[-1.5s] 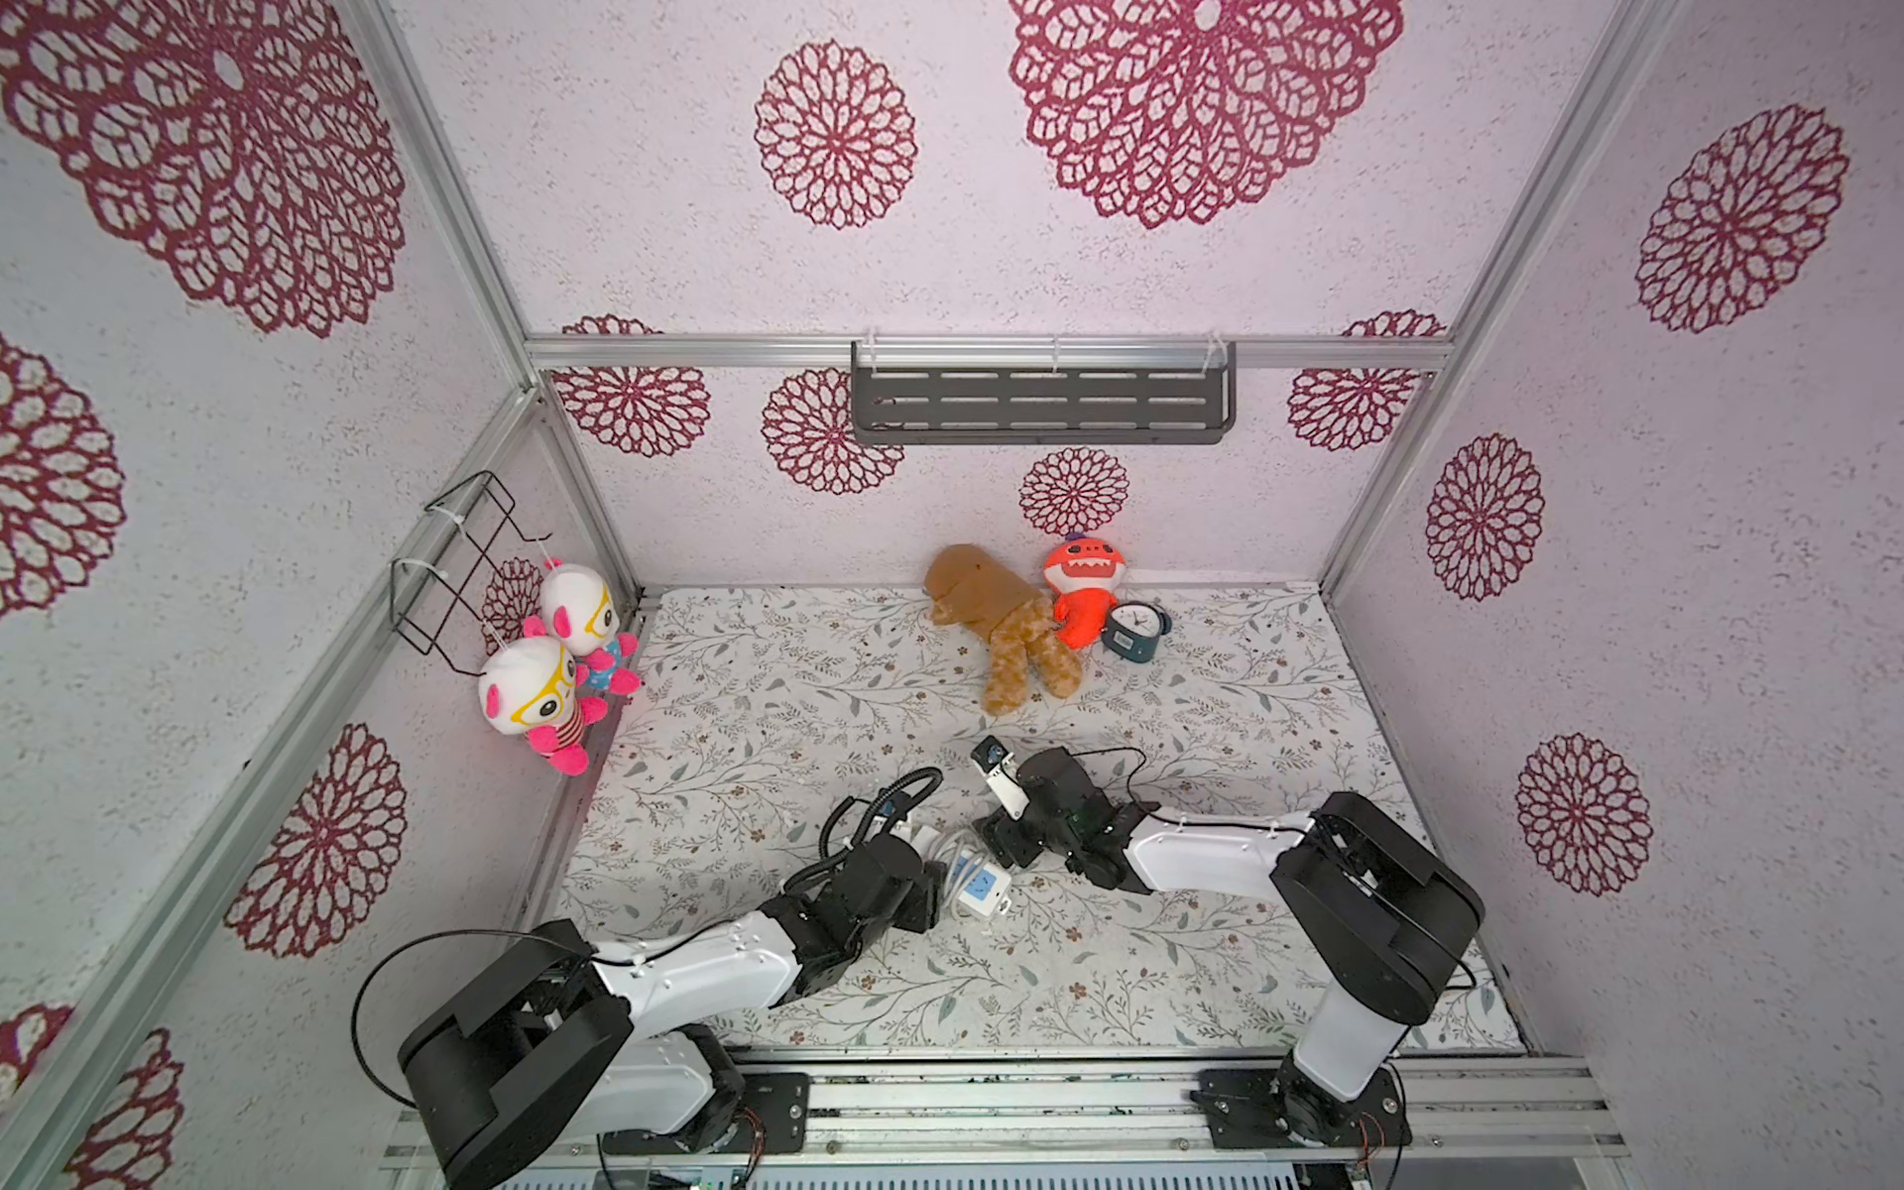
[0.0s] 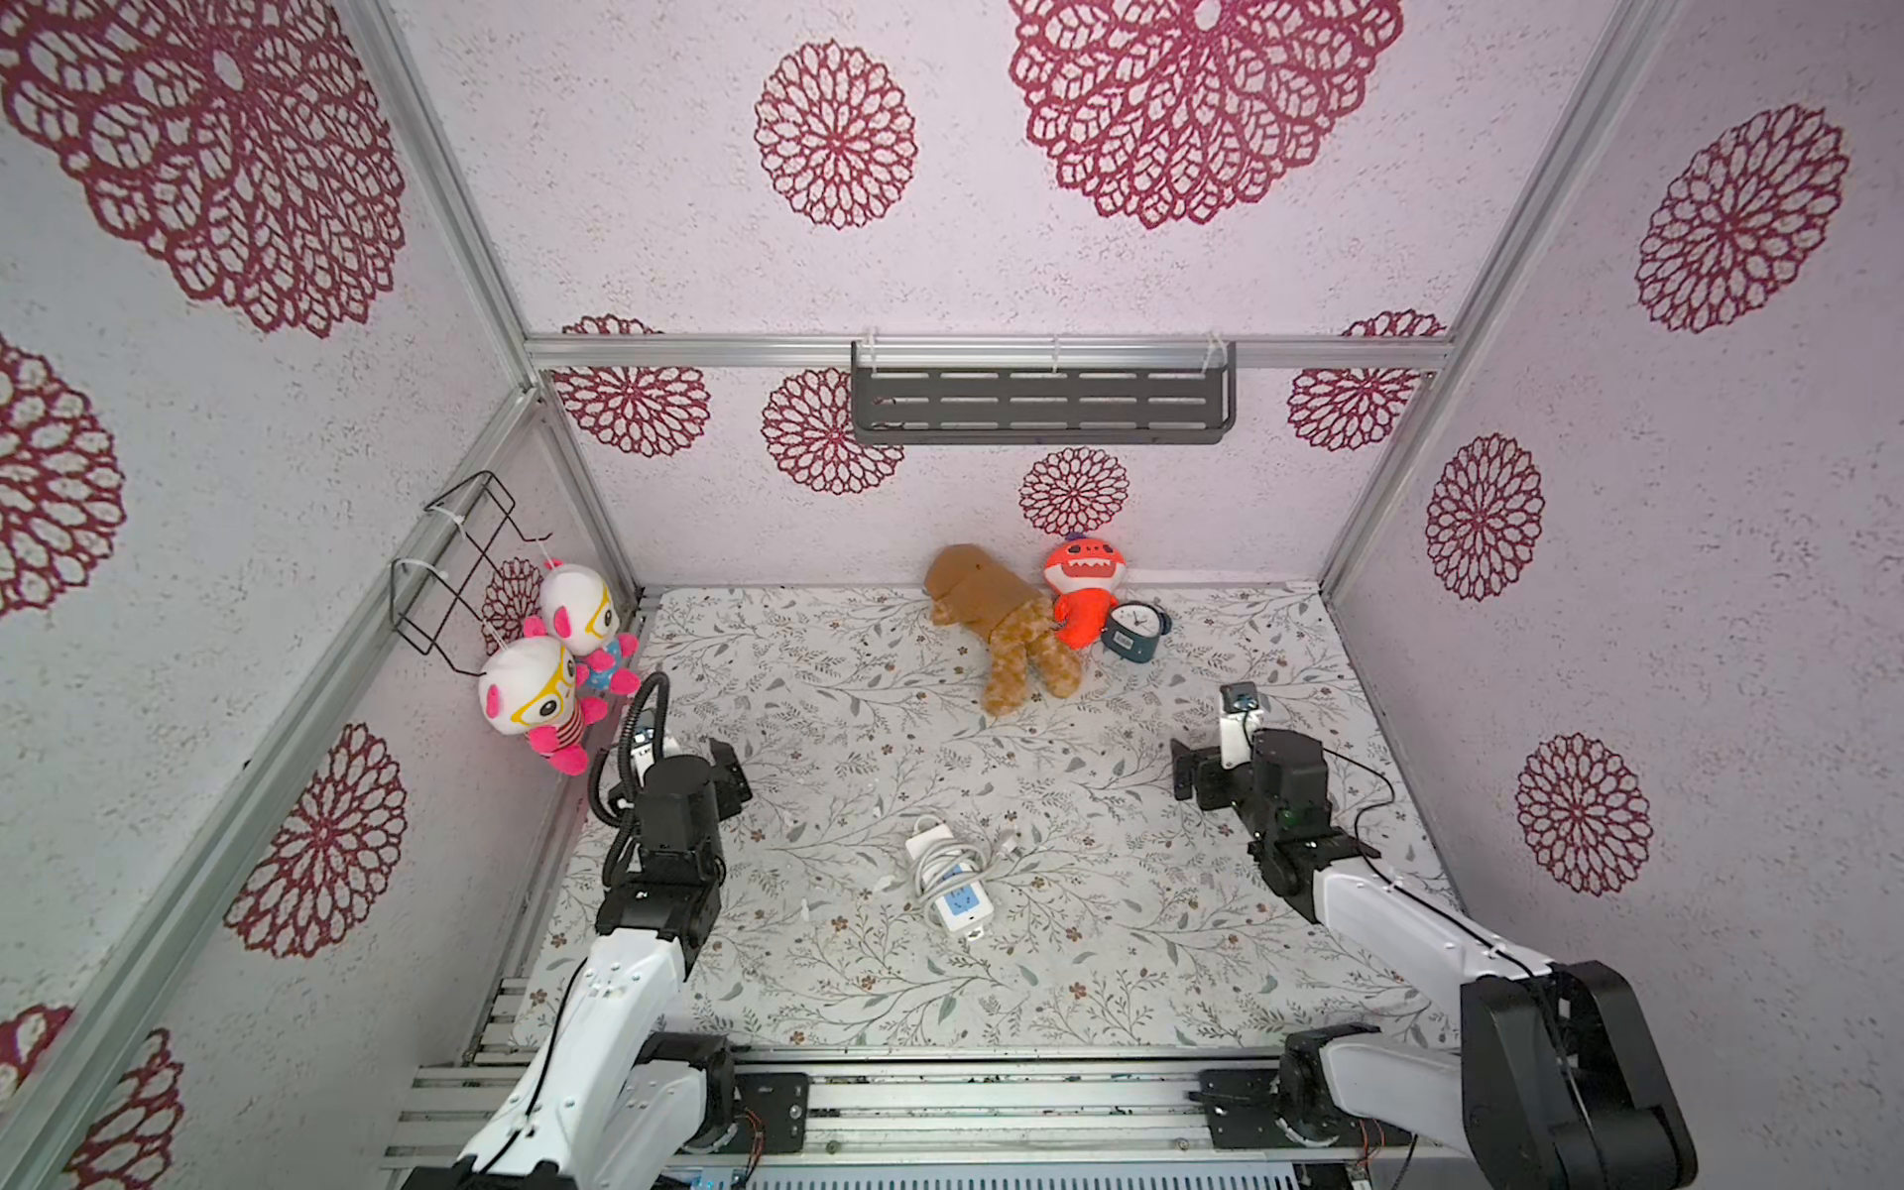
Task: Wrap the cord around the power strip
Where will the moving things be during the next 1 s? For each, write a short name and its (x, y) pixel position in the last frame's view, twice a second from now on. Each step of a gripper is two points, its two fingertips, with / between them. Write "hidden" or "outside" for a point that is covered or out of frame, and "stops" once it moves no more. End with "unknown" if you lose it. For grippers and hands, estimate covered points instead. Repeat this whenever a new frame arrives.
robot's right gripper: (1171, 744)/(1246, 731) (1210, 771)/(1283, 771) (1216, 748)/(1290, 750)

